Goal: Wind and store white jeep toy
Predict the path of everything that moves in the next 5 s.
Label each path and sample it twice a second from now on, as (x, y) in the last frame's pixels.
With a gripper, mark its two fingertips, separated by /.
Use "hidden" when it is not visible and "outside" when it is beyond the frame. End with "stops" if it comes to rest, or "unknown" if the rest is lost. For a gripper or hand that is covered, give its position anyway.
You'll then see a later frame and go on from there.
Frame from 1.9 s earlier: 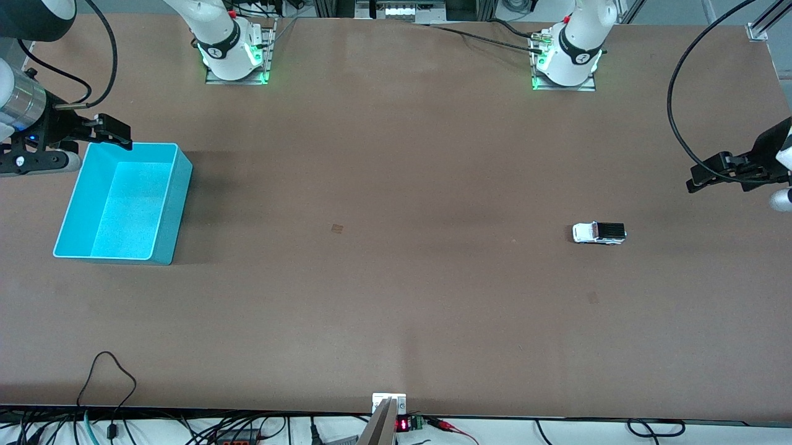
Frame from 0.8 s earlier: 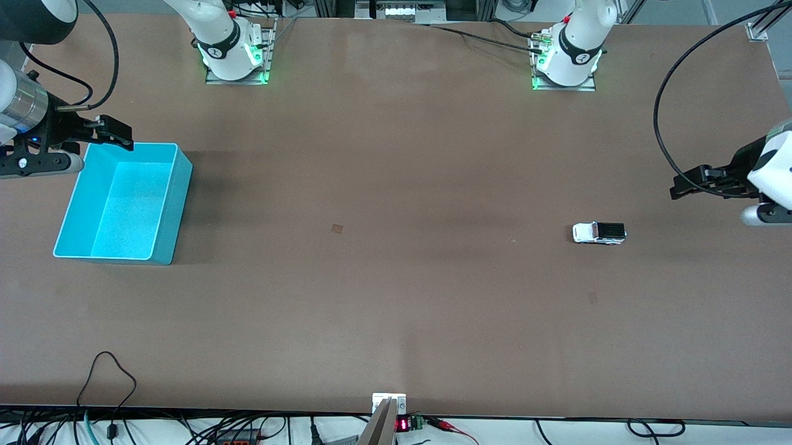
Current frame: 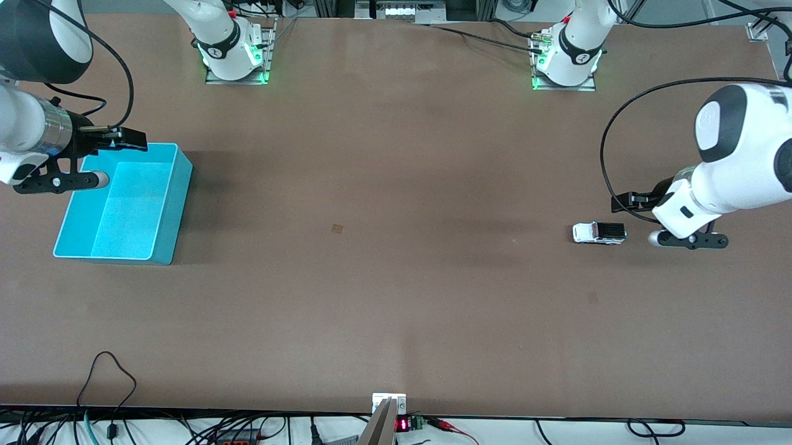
robot's left gripper: (614, 208)/(652, 210) (610, 201)/(642, 218) (613, 211)/(630, 242) (604, 212)/(610, 244) (610, 216)/(614, 248) (608, 216)/(611, 248) (606, 214)/(609, 244) (602, 215)/(604, 244) (605, 216)/(607, 243) (604, 221)/(605, 239) (605, 222)/(606, 239)

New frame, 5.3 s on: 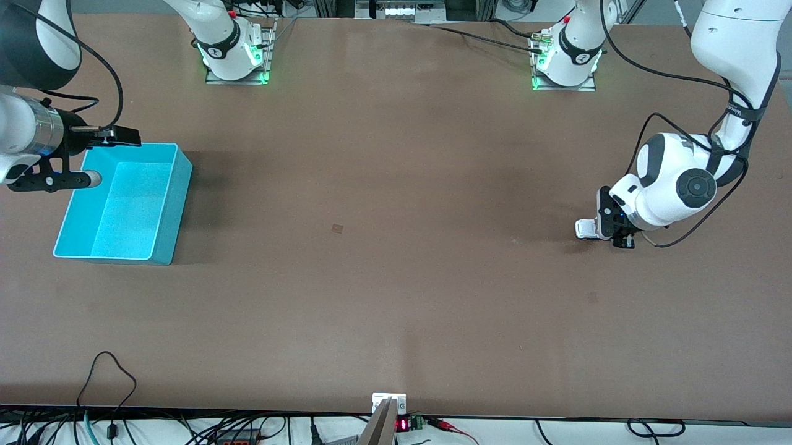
white toy jeep with black roof: (603, 229) (599, 227) (596, 226) (602, 226) (608, 226) (622, 226) (634, 225) (645, 225) (654, 225) (653, 225) (636, 225)
robot's left gripper: (608, 221)/(608, 237) (604, 218)/(605, 235) (601, 217)/(603, 234) (602, 217)/(603, 234) (612, 217)/(613, 234) (627, 217)/(629, 234) (640, 217)/(641, 234) (654, 218)/(656, 234) (659, 217)/(661, 234) (661, 217)/(663, 234) (660, 214)/(663, 245)
robot's right gripper: (93, 144)/(137, 142) (93, 144)/(137, 142) (93, 144)/(137, 142) (92, 144)/(137, 142) (93, 144)/(137, 142) (93, 144)/(137, 142) (94, 151)/(137, 148) (87, 161)/(131, 159) stops

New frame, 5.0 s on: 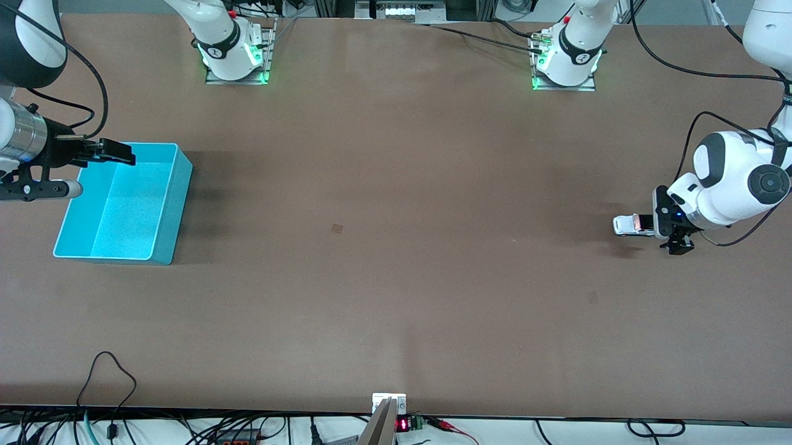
white toy jeep with black roof: (640, 225) (593, 224) (541, 223) (483, 222) (423, 221) (365, 220) (323, 219) (306, 219) stops
robot's left gripper: (660, 214)/(663, 245) (663, 210)/(666, 242) (657, 212)/(658, 245) (641, 214)/(643, 247) (622, 219)/(628, 253) (598, 230)/(616, 264) (593, 244)/(625, 271) (613, 259)/(653, 272) (645, 255)/(688, 262) (672, 236)/(719, 238) (690, 212)/(738, 209)
robot's right gripper: (88, 163)/(132, 161) (88, 163)/(132, 161) (89, 162)/(132, 160) (89, 162)/(132, 160) (89, 162)/(132, 160) (88, 162)/(132, 160) (88, 160)/(132, 158) (87, 157)/(130, 156) (89, 159)/(131, 158) (130, 165)/(167, 178) (207, 164)/(231, 191)

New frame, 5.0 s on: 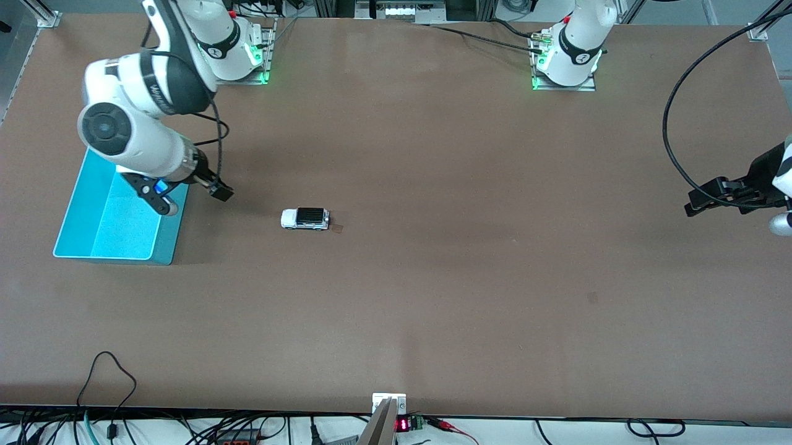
white toy jeep with black roof: (306, 219) (306, 219) (306, 219) (306, 219) (306, 219) (305, 218) (284, 211) (206, 194) (136, 180) (117, 178) (129, 190)
robot's right gripper: (202, 164)/(227, 190) (263, 175)/(270, 207) (286, 189)/(286, 221) (301, 195)/(301, 227) (307, 199)/(307, 229) (308, 207)/(310, 225) (292, 200)/(299, 215) (195, 182)/(211, 194) (125, 171)/(143, 177) (109, 170)/(128, 173) (122, 186)/(140, 188)

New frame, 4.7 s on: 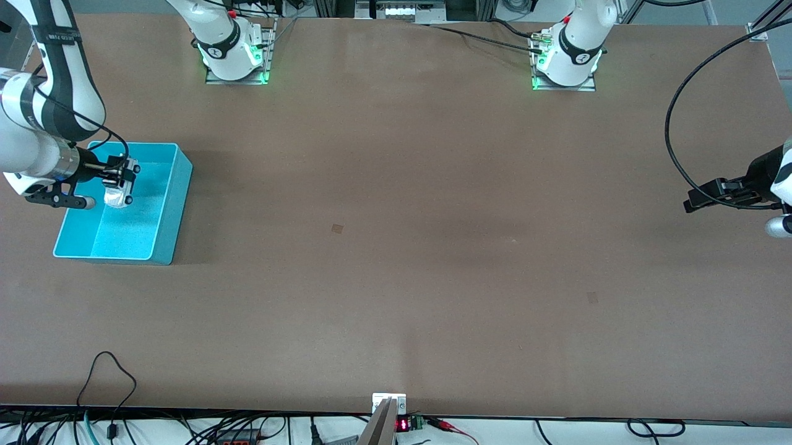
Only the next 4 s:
white toy jeep with black roof: (120, 182) (137, 198) (140, 204) stops
robot's right gripper: (113, 175)/(131, 178) (129, 191)/(146, 193) (131, 198)/(148, 199) (134, 199)/(151, 201) (122, 201)/(153, 203) (66, 190)/(106, 194) (31, 153)/(76, 155) (20, 150)/(70, 147) (60, 154)/(107, 152)

